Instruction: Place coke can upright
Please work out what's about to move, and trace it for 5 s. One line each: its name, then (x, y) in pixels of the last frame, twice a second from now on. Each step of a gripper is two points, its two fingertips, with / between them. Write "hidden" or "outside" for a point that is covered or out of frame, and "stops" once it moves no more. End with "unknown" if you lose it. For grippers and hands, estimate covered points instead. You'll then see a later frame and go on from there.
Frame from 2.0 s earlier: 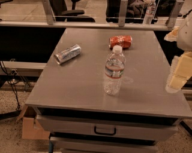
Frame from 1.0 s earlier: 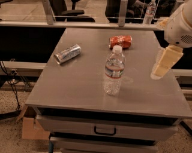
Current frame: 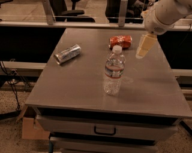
red coke can: (120, 42) (120, 42) (120, 42) (120, 42) (120, 42) (120, 42) (120, 42) (120, 42) (120, 43) (120, 42) (123, 36)
robot gripper: (139, 57)/(142, 14) (138, 56)/(141, 14) (134, 56)/(137, 17) (129, 56)/(130, 20) (124, 54)/(123, 20) (121, 53)/(119, 22) (119, 52)/(116, 23) (118, 52)/(115, 26) (117, 51)/(114, 32) (117, 48)/(114, 34) (117, 41)/(116, 30)

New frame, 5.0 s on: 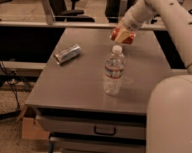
red coke can: (123, 36) (125, 33) (125, 35) (125, 40) (125, 43) (127, 45) (130, 48) (118, 47) (114, 44) stops
robot gripper: (117, 41)/(116, 30) (117, 34)/(118, 26) (117, 35)/(119, 27) (118, 39)/(120, 31) (119, 41)/(121, 34) (120, 44)/(122, 37) (122, 47)/(125, 40) (123, 52)/(142, 38) (125, 52)/(145, 34) (124, 51)/(141, 30) (119, 49)/(132, 25)

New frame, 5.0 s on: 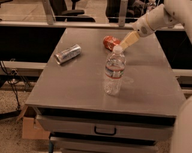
red coke can: (114, 44) (114, 44) (114, 44) (114, 44) (114, 45) (115, 43) (116, 42) (117, 38) (122, 30) (130, 22) (136, 15)
robot gripper: (119, 49)/(132, 25) (114, 48)/(125, 21) (110, 48)/(118, 20) (109, 49)/(116, 22) (107, 50)/(117, 26) (110, 47)/(117, 31) (112, 45)/(118, 35) (113, 42)/(119, 32) (118, 33)/(122, 25) (125, 26)/(128, 18) (131, 20)/(134, 13)

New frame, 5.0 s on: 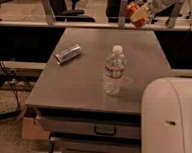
red coke can: (136, 15) (143, 12) (152, 7) (145, 20) (129, 38) (126, 42) (123, 45) (122, 47) (123, 47) (125, 48) (126, 48)
robot gripper: (131, 20)/(134, 13) (138, 16)/(140, 10) (147, 10)/(148, 4) (139, 24)/(141, 17) (125, 42)/(128, 36) (122, 46)/(125, 40) (119, 50)/(122, 43) (119, 52)/(122, 44) (119, 53)/(124, 44) (122, 60)/(136, 43) (125, 64)/(144, 44)

